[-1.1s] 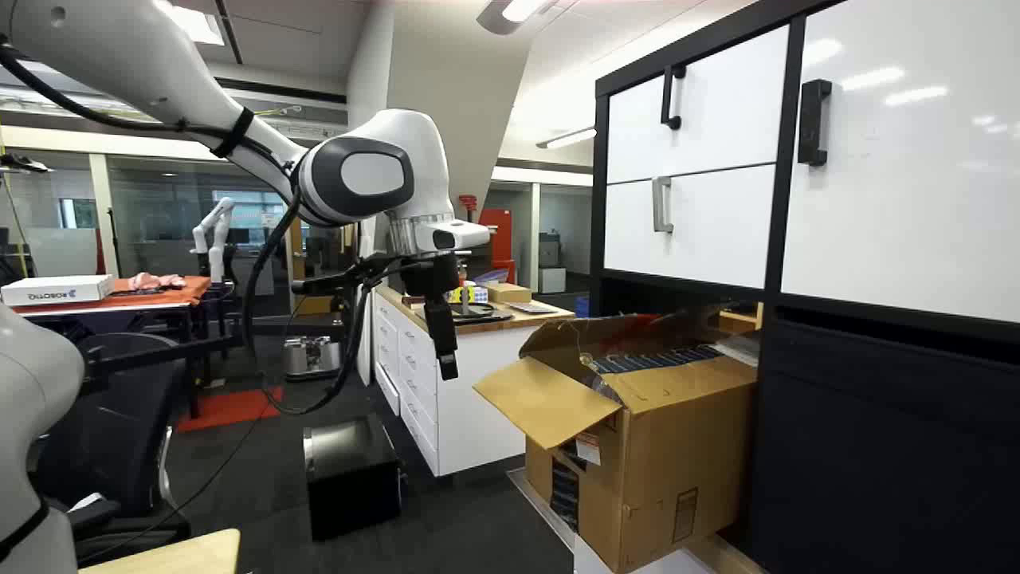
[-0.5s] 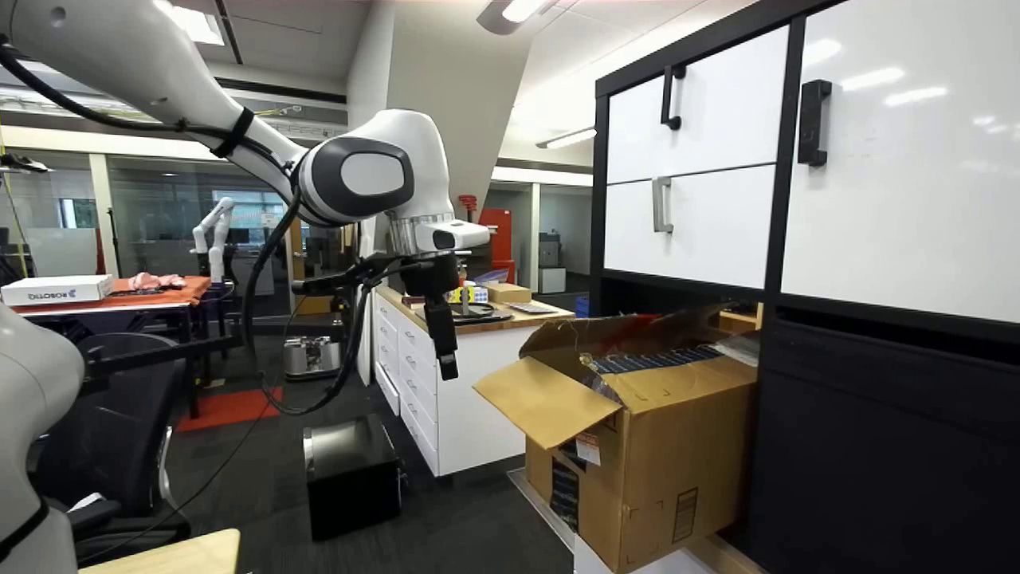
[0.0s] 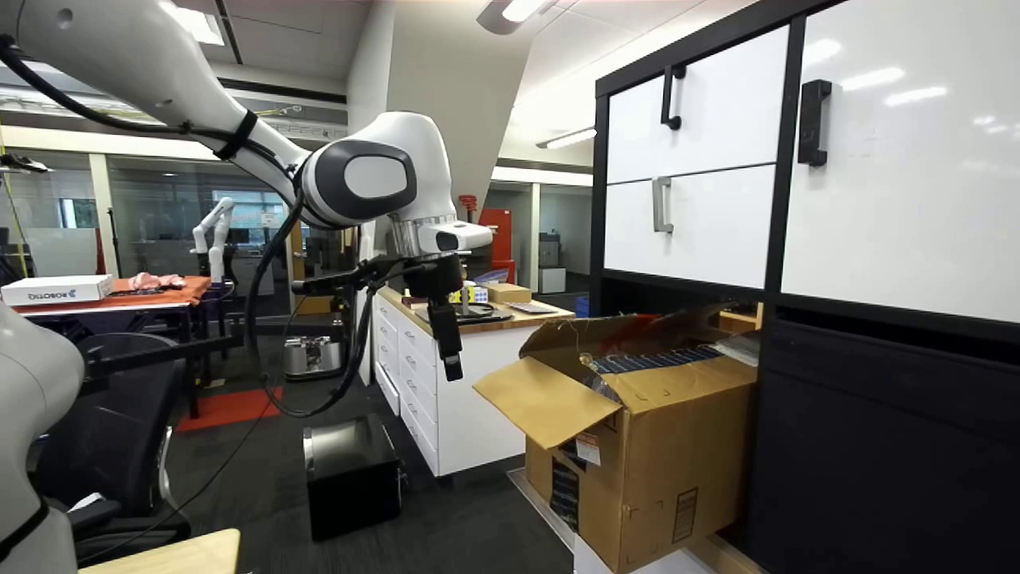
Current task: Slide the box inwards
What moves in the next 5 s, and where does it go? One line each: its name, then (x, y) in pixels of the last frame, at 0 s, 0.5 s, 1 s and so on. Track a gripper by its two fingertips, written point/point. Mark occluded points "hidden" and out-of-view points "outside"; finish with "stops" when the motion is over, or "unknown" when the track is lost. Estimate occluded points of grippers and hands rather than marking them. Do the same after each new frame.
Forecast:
open cardboard box: (634, 434) (634, 434) (634, 434) (634, 434) (634, 434) (636, 434) (647, 427) (665, 415) (681, 408) (691, 407) (692, 407)
black robot gripper: (454, 379)/(449, 367) (488, 391)/(478, 376) (515, 421)/(500, 402) (533, 437)/(515, 416) (551, 454)/(530, 430) (564, 446)/(542, 424) (587, 444)/(560, 422) (617, 444)/(586, 422) (645, 431)/(612, 411) (668, 427)/(633, 410) (628, 424)/(595, 407)

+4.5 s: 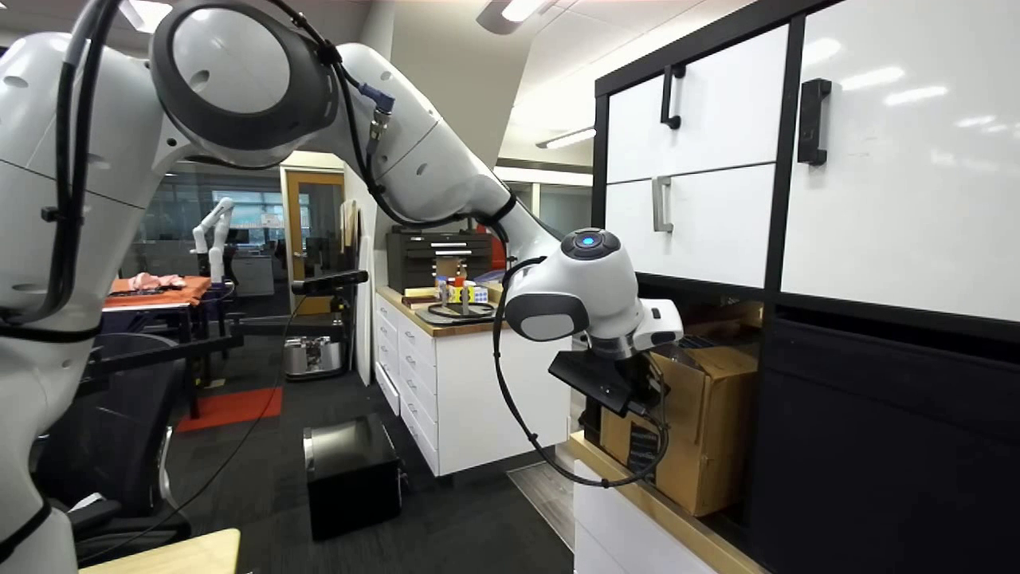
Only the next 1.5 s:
black robot gripper: (669, 427)/(634, 410) (625, 424)/(592, 407) (580, 421)/(550, 403) (539, 418)/(510, 400)

